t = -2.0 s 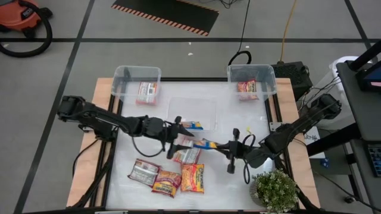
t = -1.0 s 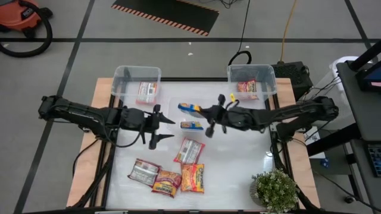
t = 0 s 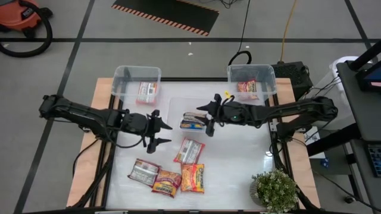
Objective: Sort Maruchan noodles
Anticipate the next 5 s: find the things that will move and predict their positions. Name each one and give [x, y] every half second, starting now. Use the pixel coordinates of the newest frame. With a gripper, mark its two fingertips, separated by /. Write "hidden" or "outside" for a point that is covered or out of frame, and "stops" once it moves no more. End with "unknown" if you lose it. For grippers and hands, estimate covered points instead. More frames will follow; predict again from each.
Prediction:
orange-red noodle packet: [189, 151] [189, 151] [189, 151] [189, 151] [189, 151] [189, 151] [189, 151] [189, 151] [186, 153] [178, 155] [175, 153]
robot's left gripper: [172, 129]/[171, 140] [170, 137]/[170, 148] [166, 143]/[167, 154] [166, 149]/[167, 160] [168, 146]/[168, 157] [174, 152]/[174, 163] [175, 153]/[176, 163] [176, 156]/[177, 160] [177, 154]/[177, 155] [173, 154]/[173, 154] [169, 144]/[169, 145]
robot's right gripper: [194, 117]/[196, 109] [198, 112]/[200, 104] [202, 109]/[204, 101] [201, 106]/[203, 97] [201, 122]/[202, 115] [203, 131]/[203, 123] [207, 141]/[207, 133] [208, 144]/[208, 137] [208, 144]/[208, 136] [207, 141]/[207, 133] [197, 138]/[196, 128]

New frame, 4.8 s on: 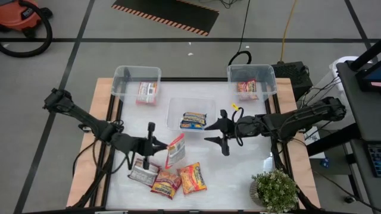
orange-red noodle packet: [176, 151] [173, 155] [172, 158] [173, 158] [175, 155] [176, 146] [178, 137] stops
robot's left gripper: [170, 147]/[170, 147] [168, 150]/[168, 151] [168, 153]/[168, 153] [169, 153]/[169, 153] [170, 151]/[170, 151] [172, 138]/[171, 144] [166, 132]/[167, 140] [168, 129]/[170, 142] [173, 126]/[176, 142] [180, 129]/[182, 143] [180, 132]/[181, 139]
robot's right gripper: [204, 138]/[204, 130] [188, 144]/[186, 131] [176, 152]/[172, 140] [179, 162]/[174, 151] [179, 161]/[176, 155] [179, 155]/[178, 151] [183, 141]/[182, 136] [182, 140]/[181, 135] [183, 141]/[182, 135] [183, 141]/[183, 136] [183, 138]/[183, 133]

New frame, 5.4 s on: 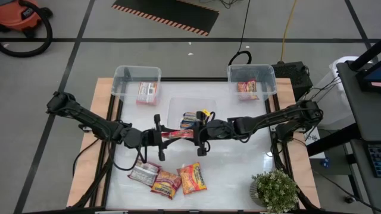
orange-red noodle packet: [178, 134] [181, 133] [178, 125] [169, 112] [160, 101] [151, 90] [147, 87] [147, 91] [147, 95] stops
robot's left gripper: [180, 133]/[181, 139] [179, 133]/[180, 139] [175, 129]/[176, 135] [156, 100]/[159, 104] [141, 80]/[143, 84] [140, 78]/[142, 81] [143, 76]/[147, 83] [145, 85]/[150, 92] [139, 88]/[144, 96] [145, 110]/[148, 119] [154, 130]/[154, 140]
robot's right gripper: [183, 135]/[183, 129] [187, 134]/[188, 123] [195, 131]/[197, 117] [207, 125]/[211, 112] [209, 119]/[214, 106] [209, 119]/[213, 106] [209, 118]/[213, 106] [208, 117]/[212, 104] [207, 117]/[212, 104] [206, 118]/[211, 106] [189, 135]/[191, 122]

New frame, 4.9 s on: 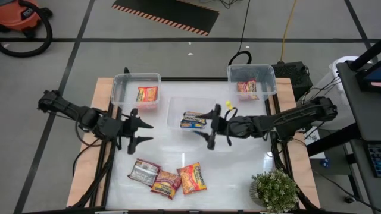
maroon and yellow noodle packet: [166, 184] [166, 184] [166, 184] [166, 184] [166, 184] [166, 184] [165, 182] [163, 173] [161, 163] [160, 159] [160, 159]
maroon and white noodle packet: [145, 172] [145, 172] [145, 172] [145, 172] [145, 172] [145, 172] [144, 172] [142, 171] [139, 169] stops
robot's left gripper: [154, 128]/[154, 138] [155, 137]/[155, 147] [159, 149]/[157, 159] [157, 156]/[155, 166] [155, 168]/[152, 178] [154, 176]/[151, 186] [154, 177]/[151, 187] [155, 176]/[151, 187] [154, 170]/[151, 180] [152, 161]/[150, 171] [152, 161]/[150, 170]
robot's right gripper: [193, 130]/[196, 118] [180, 156]/[181, 142] [179, 176]/[179, 162] [173, 190]/[173, 177] [176, 195]/[175, 185] [174, 195]/[174, 188] [172, 188]/[172, 186] [169, 177]/[169, 177] [166, 155]/[166, 155] [169, 161]/[169, 159] [173, 165]/[174, 156]

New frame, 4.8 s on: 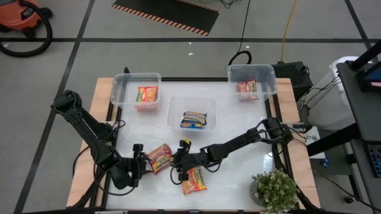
maroon and yellow noodle packet: [160, 159] [160, 159] [160, 159] [160, 159] [160, 158] [161, 157] [164, 153] [167, 149] [168, 146] [168, 141] [168, 138]
robot's left gripper: [152, 161]/[150, 170] [153, 158]/[152, 168] [155, 154]/[155, 164] [155, 154]/[155, 164] [155, 154]/[155, 164] [157, 158]/[157, 168] [158, 154]/[159, 164] [160, 149]/[162, 159] [163, 139]/[168, 153] [165, 137]/[168, 145] [166, 137]/[167, 142]
robot's right gripper: [170, 164]/[170, 157] [174, 164]/[175, 156] [173, 165]/[174, 158] [174, 163]/[174, 162] [172, 165]/[172, 160] [171, 160]/[171, 160] [169, 153]/[169, 153] [168, 147]/[168, 147] [168, 144]/[168, 144] [167, 143]/[167, 143] [172, 139]/[172, 137]

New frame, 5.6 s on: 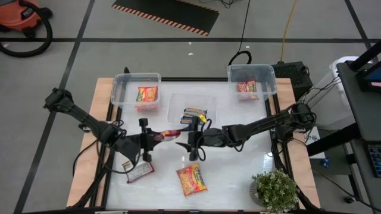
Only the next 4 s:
maroon and yellow noodle packet: [167, 136] [172, 134] [175, 130] [174, 125] [176, 119] [191, 106] [206, 93] [217, 85] [217, 85]
robot's left gripper: [163, 134]/[164, 139] [168, 130]/[168, 136] [172, 126]/[172, 132] [172, 122]/[172, 128] [169, 116]/[170, 128] [167, 105]/[170, 116] [173, 100]/[176, 110] [175, 109]/[175, 117] [175, 113]/[176, 120]
robot's right gripper: [176, 142]/[177, 131] [173, 139]/[174, 128] [173, 135]/[173, 125] [173, 126]/[174, 120] [178, 120]/[179, 114] [194, 99]/[197, 94] [212, 87]/[215, 83] stops

